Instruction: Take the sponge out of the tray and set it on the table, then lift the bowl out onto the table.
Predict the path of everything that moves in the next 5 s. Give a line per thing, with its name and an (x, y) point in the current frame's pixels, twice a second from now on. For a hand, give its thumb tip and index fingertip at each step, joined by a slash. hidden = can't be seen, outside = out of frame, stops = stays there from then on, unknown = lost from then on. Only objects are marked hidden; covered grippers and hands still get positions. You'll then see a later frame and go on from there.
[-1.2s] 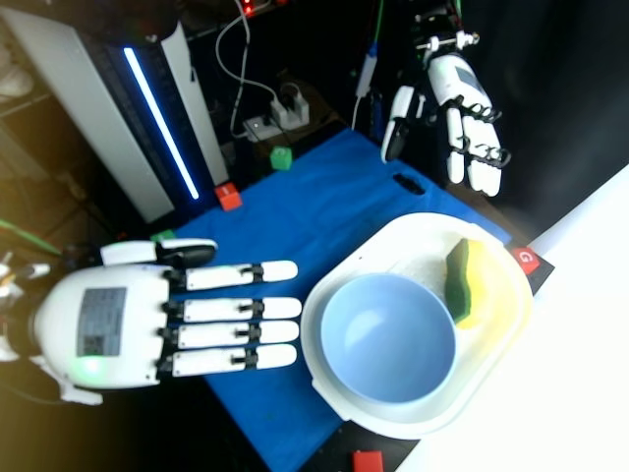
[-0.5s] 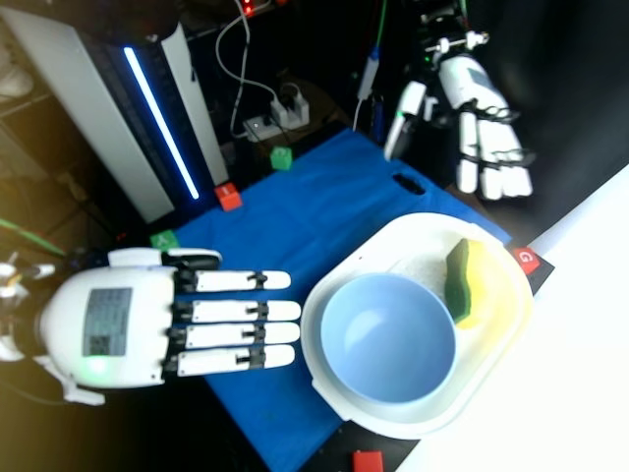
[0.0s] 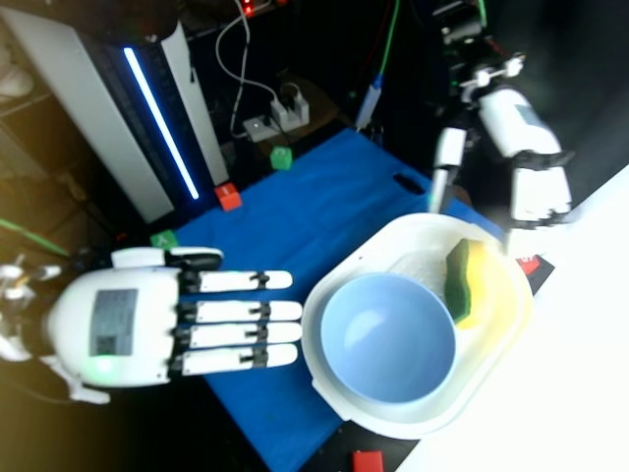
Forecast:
yellow and green sponge: (468, 283) (468, 283) (460, 272) (460, 254) (423, 214) (362, 160) (327, 158) (329, 171) stops
left robot hand: (220, 259)/(290, 279) (225, 264)/(291, 281) (227, 265)/(293, 283) (228, 261)/(294, 281) (229, 261)/(293, 279) (230, 264)/(293, 276) (230, 265)/(293, 278) (232, 262)/(295, 275) (230, 258)/(296, 270) (263, 259)/(338, 273) (305, 260)/(391, 277)
right robot hand: (434, 211)/(512, 252) (444, 245)/(511, 290) (450, 257)/(482, 280) (452, 238)/(483, 261) (418, 198)/(441, 218) (362, 144)/(371, 161) (331, 138)/(332, 160) (323, 147)/(332, 182) (337, 139)/(376, 176) (346, 142)/(398, 172) (353, 148)/(411, 171)

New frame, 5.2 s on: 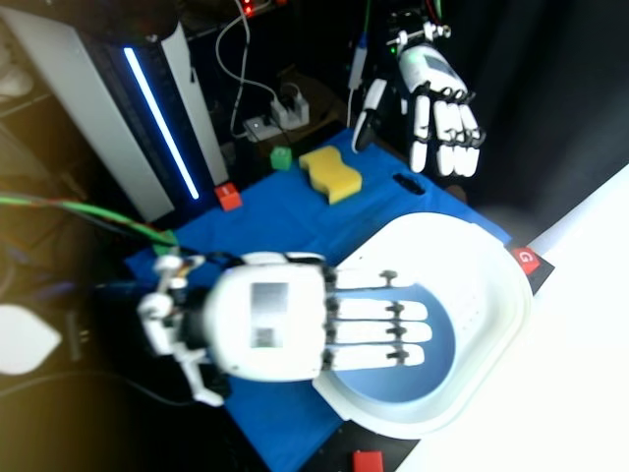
light blue bowl: (388, 338) (388, 338) (393, 342) (400, 341) (398, 327) (380, 303) (341, 263) (302, 223) (277, 207) (280, 215) (283, 213)
left robot hand: (322, 261)/(413, 279) (328, 285)/(414, 304) (336, 305)/(405, 318) (347, 305)/(390, 306) (354, 287)/(392, 278) (342, 262)/(375, 249) (300, 229)/(328, 216) (257, 195)/(281, 184) (234, 185)/(256, 179) (228, 185)/(272, 177) (193, 177)/(264, 180)
right robot hand: (356, 150)/(417, 170) (353, 152)/(414, 174) (350, 153)/(410, 178) (349, 153)/(407, 179) (348, 152)/(408, 180) (349, 150)/(409, 178) (352, 148)/(413, 173) (355, 145)/(417, 168) (358, 144)/(420, 165) (359, 143)/(420, 163) (355, 135)/(422, 156)

